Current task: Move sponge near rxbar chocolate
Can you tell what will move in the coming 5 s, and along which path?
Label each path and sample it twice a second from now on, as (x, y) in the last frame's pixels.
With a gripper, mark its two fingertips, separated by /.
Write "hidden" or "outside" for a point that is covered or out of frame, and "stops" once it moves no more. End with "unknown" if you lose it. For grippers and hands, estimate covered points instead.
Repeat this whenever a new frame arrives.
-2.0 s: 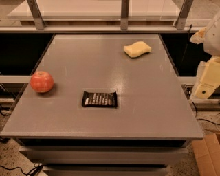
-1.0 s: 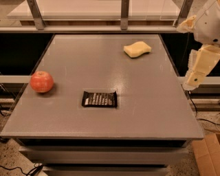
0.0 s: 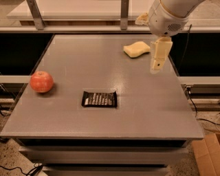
robot gripper: (136, 23)/(154, 72) (135, 22)/(153, 71) (131, 21)/(150, 69) (125, 19)/(145, 66) (120, 18)/(140, 63) (117, 21)/(135, 63) (118, 25)/(131, 64) (123, 27)/(129, 65) (125, 29)/(127, 65) (128, 31)/(127, 65) (131, 33)/(128, 66)

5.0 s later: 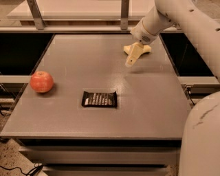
yellow sponge: (137, 49) (137, 49) (137, 49) (137, 50) (137, 52) (136, 50) (134, 46) (133, 45) (131, 44) (130, 45) (130, 47)
robot gripper: (131, 33)/(128, 66) (134, 34)/(129, 66) (136, 37)/(130, 66) (136, 41)/(131, 65) (134, 45)/(131, 62) (133, 43)/(131, 59) (131, 39)/(131, 55) (128, 38)/(131, 54) (125, 37)/(130, 53) (125, 38)/(130, 54) (124, 41)/(131, 57)

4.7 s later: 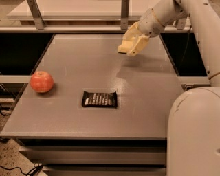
yellow sponge: (130, 46) (131, 48) (131, 52) (130, 57) (126, 63) (123, 69) (119, 73) (117, 74) (113, 76) (111, 78) (109, 80)
robot gripper: (124, 39)/(130, 55) (125, 42)/(132, 58) (124, 46)/(134, 62) (123, 51)/(134, 67) (121, 58)/(131, 72) (118, 65)/(128, 78) (115, 69)/(124, 83) (113, 70)/(122, 82) (110, 72)/(120, 84) (108, 74)/(119, 86) (107, 76)/(118, 87)

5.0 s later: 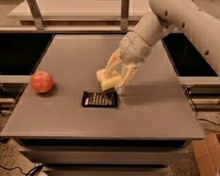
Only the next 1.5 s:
robot gripper: (107, 76)/(118, 87) (102, 68)/(124, 90) (98, 61)/(130, 93) (96, 56)/(134, 95)

